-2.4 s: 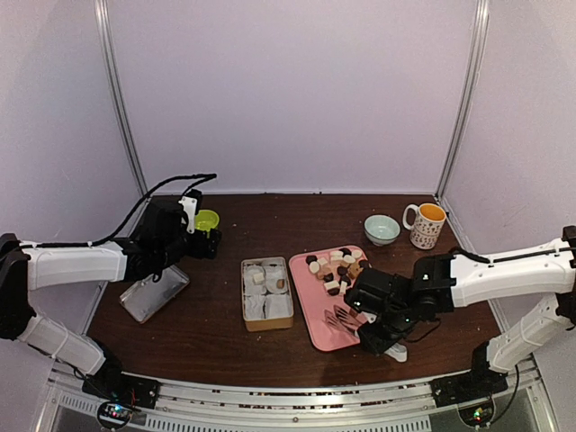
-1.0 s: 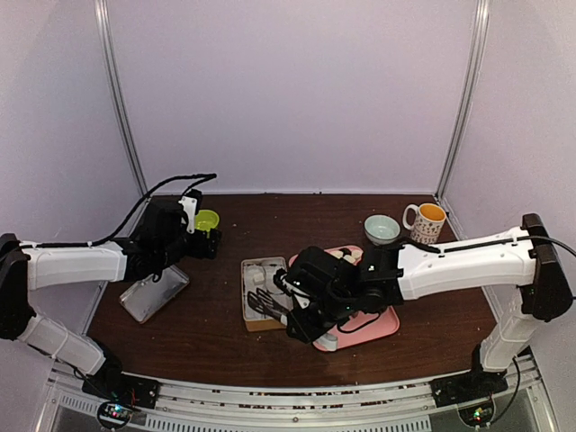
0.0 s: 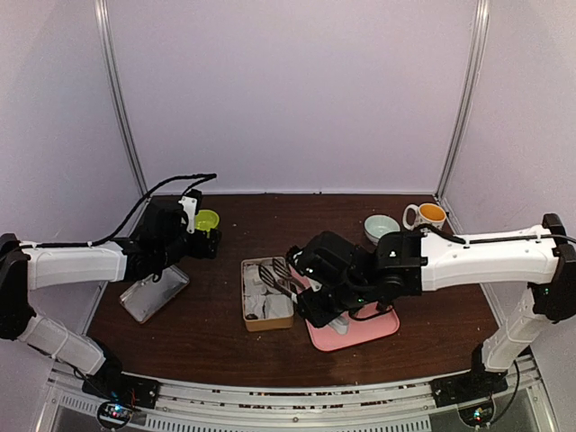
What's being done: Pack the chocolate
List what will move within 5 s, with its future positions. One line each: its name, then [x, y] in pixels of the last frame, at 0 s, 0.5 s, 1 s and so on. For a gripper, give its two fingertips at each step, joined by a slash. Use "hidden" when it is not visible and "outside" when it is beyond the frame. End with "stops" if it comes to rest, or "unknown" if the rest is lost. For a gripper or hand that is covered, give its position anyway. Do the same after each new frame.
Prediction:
metal tongs with white handle: [304, 296] [338, 285] [339, 287] [340, 290] [339, 289] [338, 288] [331, 293] [319, 309] [315, 315] [328, 299] [344, 282]
light brown chocolate piece: hidden [320, 274] [320, 274] [320, 274] [320, 274] [320, 274] [302, 274] [283, 292] hidden hidden hidden
robot's right gripper: [299, 312]/[313, 303] [333, 297]/[347, 290] [340, 297]/[353, 292] [337, 302]/[349, 296] [332, 299]/[344, 294] [334, 300]/[343, 296] [328, 299]/[337, 294] [318, 319]/[326, 313] [315, 332]/[324, 323] [317, 316]/[328, 305] [339, 295]/[351, 288]

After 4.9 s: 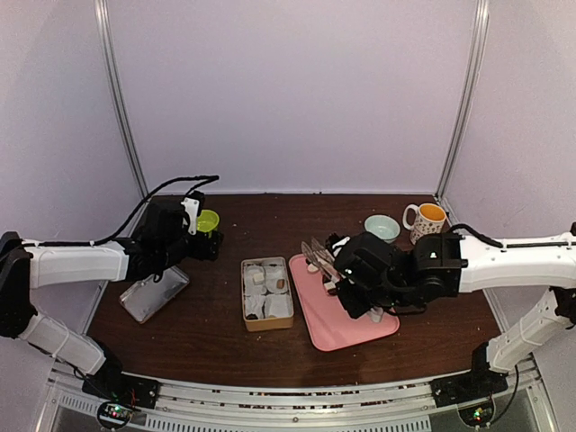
metal tongs with white handle: [343, 280] [353, 296] [345, 312] [336, 318] stops
robot's left gripper: [190, 228]/[222, 236] [190, 228]/[222, 236] [191, 228]/[223, 237] [191, 228]/[223, 237] [191, 228]/[223, 237] [191, 228]/[223, 237] [188, 232]/[221, 240] [168, 256]/[202, 263] [163, 277]/[183, 282] [169, 285]/[184, 290] [176, 287]/[185, 290]
robot's right gripper: [338, 293]/[350, 286] [351, 311]/[362, 306] [338, 323]/[349, 318] [329, 332]/[344, 325] [323, 314]/[350, 303] [355, 270]/[383, 262] [364, 248]/[394, 236] [339, 250]/[371, 233] [336, 261]/[365, 243] [333, 260]/[362, 241] [330, 260]/[360, 242]

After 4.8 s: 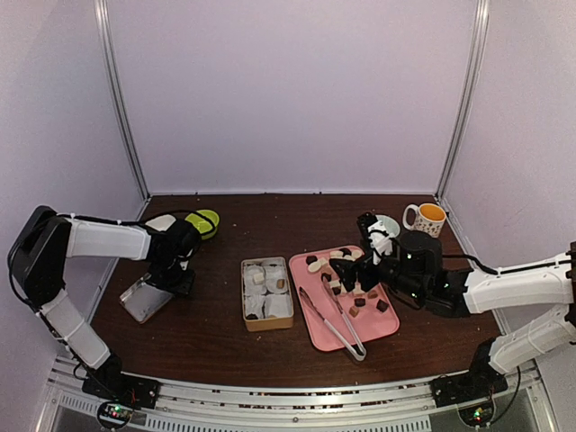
yellow bear-print tin lid: [154, 293] [158, 301] [163, 303] [186, 280] [229, 242] [259, 217] [270, 207] [279, 213] [287, 214] [286, 216] [282, 230]
robot's left gripper: [173, 287]/[184, 291] [185, 287]/[188, 288] [187, 289]/[188, 289] [203, 247]/[204, 247] [229, 202]/[230, 201] [248, 158]/[248, 158] [249, 151]/[249, 151] [259, 158]/[258, 157] [259, 156]/[258, 156] [260, 168]/[248, 162] [234, 203]/[233, 196]
robot's right gripper: [331, 261]/[360, 243] [330, 262]/[360, 244] [329, 263]/[358, 244] [328, 264]/[357, 245] [315, 254]/[335, 236] [298, 246]/[303, 236] [302, 225]/[296, 219] [294, 224]/[289, 219] [313, 220]/[307, 215] [312, 220]/[310, 219] [301, 228]/[301, 228]

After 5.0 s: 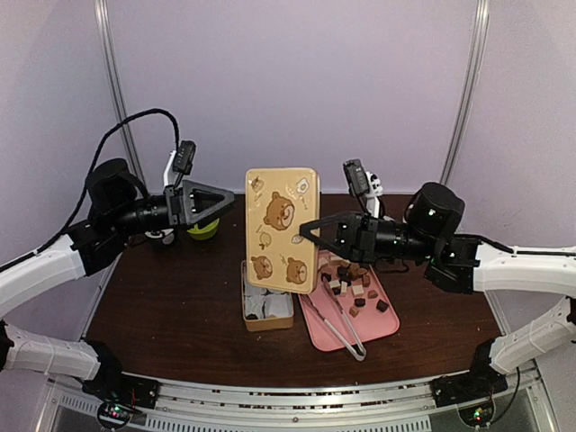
yellow bear-print tin lid: [282, 230] [266, 240] [258, 243] [258, 254] [261, 273] [263, 283] [265, 283] [267, 289] stops
robot's left gripper: [234, 203]/[233, 196] [224, 253]/[234, 253] [236, 255]/[240, 257] [237, 266]/[240, 266] [241, 286]/[245, 285] [240, 295]/[245, 294] [241, 288]/[247, 287] [241, 287]/[247, 286] [232, 285]/[243, 284] [229, 271]/[245, 269] [240, 242]/[256, 242]
robot's right gripper: [301, 228]/[301, 228] [280, 238]/[280, 238] [269, 239]/[270, 239] [271, 246]/[272, 246] [273, 266]/[276, 267] [272, 276]/[276, 277] [275, 275]/[284, 276] [278, 277]/[292, 277] [277, 276]/[296, 274] [277, 272]/[298, 272] [284, 290]/[308, 282]

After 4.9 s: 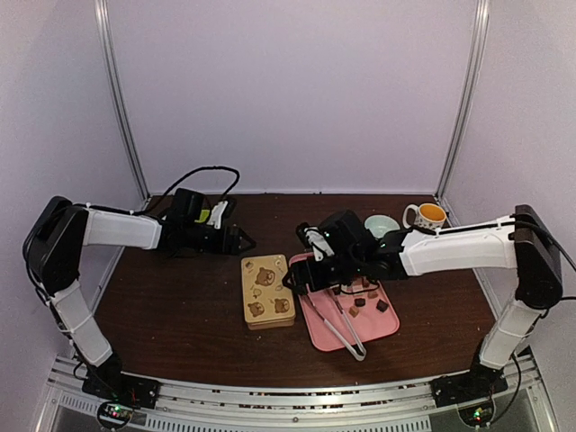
yellow bear-print tin lid: [268, 289] [268, 289] [268, 289] [268, 289] [263, 293] [258, 293] [252, 290] stops
tin box with paper cups: [267, 293] [267, 293] [267, 293] [267, 293] [263, 298] [258, 298] [253, 296] stops
robot's left gripper: [239, 245]/[255, 245] [252, 240]/[265, 239] [256, 250]/[267, 244] [258, 259]/[267, 252] [249, 266]/[259, 259] [233, 273]/[243, 265] [227, 272]/[239, 263] [226, 272]/[238, 266] [229, 271]/[239, 267] stops
robot's right gripper: [284, 284]/[307, 277] [287, 326]/[314, 311] [279, 327]/[310, 310] [275, 324]/[307, 306] [280, 326]/[312, 308] [283, 329]/[314, 310] [281, 316]/[312, 299] stops

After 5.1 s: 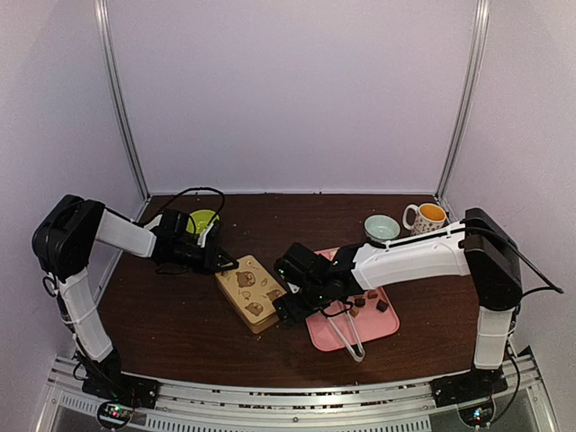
robot's left gripper: [232, 270]/[237, 268] [232, 269]/[236, 268] [227, 269]/[236, 266] [220, 278]/[232, 272] [213, 278]/[224, 270] [208, 285]/[217, 277] [211, 281]/[216, 276] [211, 284]/[215, 280] [211, 282]/[215, 278] [199, 288]/[210, 282] [186, 278]/[199, 274]
robot's right gripper: [281, 315]/[308, 299] [281, 315]/[308, 299] [280, 315]/[308, 300] [280, 314]/[307, 299] [278, 314]/[305, 299] [278, 313]/[305, 298] [277, 313]/[304, 298] [277, 313]/[304, 298] [276, 311]/[303, 296] [274, 284]/[302, 275] [258, 291]/[284, 285]

